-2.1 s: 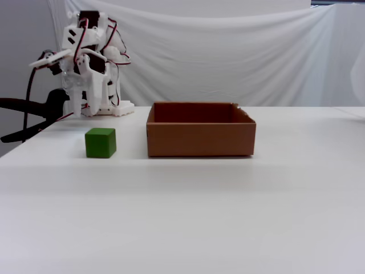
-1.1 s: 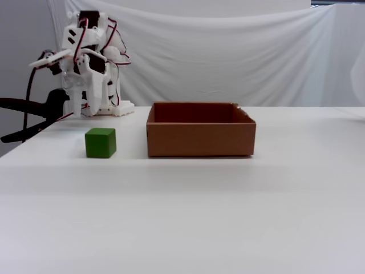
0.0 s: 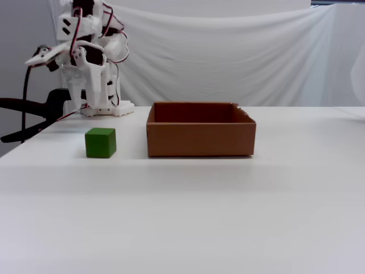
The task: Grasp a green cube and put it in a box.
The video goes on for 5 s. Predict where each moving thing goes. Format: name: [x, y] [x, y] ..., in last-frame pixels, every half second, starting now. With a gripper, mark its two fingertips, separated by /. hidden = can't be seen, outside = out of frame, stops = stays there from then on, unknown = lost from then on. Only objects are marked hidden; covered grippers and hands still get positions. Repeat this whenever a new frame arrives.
green cube: [100, 143] [100, 143] [100, 143] [100, 143] [100, 143] [100, 143] [100, 143] [98, 142] [104, 132] [135, 94] [176, 88]
white robot gripper: [78, 108]/[94, 107] [65, 111]/[89, 110] [74, 119]/[106, 118] [79, 126]/[114, 126] [84, 136]/[122, 137] [86, 140]/[120, 142] [87, 140]/[117, 143] [88, 139]/[115, 142] [94, 129]/[121, 132] [123, 94]/[152, 95] [163, 90]/[190, 88]

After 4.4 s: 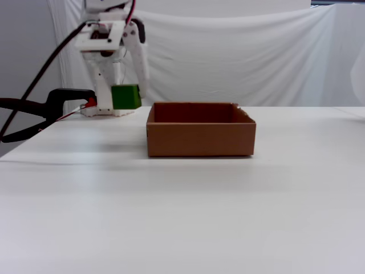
green cube: [126, 96] [173, 83] [189, 111] [197, 118] [200, 127] stops
white robot gripper: [114, 96]/[143, 98] [160, 84]/[186, 83] [175, 110]/[202, 111] [183, 117]/[210, 118] [186, 126]/[212, 126] [172, 107]/[201, 106] [140, 84]/[171, 81] [91, 90]/[109, 88] [83, 108]/[95, 107] [81, 112]/[93, 107] [80, 114]/[93, 107]

